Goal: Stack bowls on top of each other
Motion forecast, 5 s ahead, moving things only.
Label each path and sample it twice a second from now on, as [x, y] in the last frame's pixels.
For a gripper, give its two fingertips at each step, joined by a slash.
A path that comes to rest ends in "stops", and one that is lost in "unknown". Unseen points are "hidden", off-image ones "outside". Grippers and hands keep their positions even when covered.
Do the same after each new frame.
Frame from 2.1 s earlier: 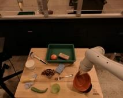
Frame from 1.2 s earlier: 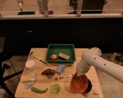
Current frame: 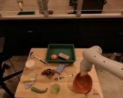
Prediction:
red-orange bowl: [83, 83] [84, 83] [84, 84] [84, 84] [84, 84] [84, 84] [84, 84] [80, 84] [77, 84] [74, 85] [71, 85]
robot's right gripper: [80, 75]/[80, 73] [81, 76]/[81, 74] [81, 76]/[81, 75] [82, 76]/[81, 75] [82, 76]/[82, 75] [82, 76]/[82, 75] [82, 77]/[82, 76] [79, 76]/[79, 75] [77, 75]/[77, 75] [74, 76]/[74, 75] [69, 76]/[69, 76]

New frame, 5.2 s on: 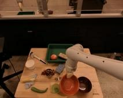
red-orange bowl: [69, 85] [70, 84] [73, 82] [77, 81] [80, 82] [81, 83] [82, 83] [83, 83] [84, 83] [83, 84] [82, 85]
robot's right gripper: [67, 77]/[67, 76] [67, 76]/[67, 75] [71, 74]/[71, 73] [76, 73]/[75, 72] [79, 74]/[79, 73] [80, 75]/[80, 74] [82, 75]/[82, 74] [83, 75]/[83, 75] [83, 76]/[83, 75] [82, 80]/[80, 73] [83, 83]/[80, 72]

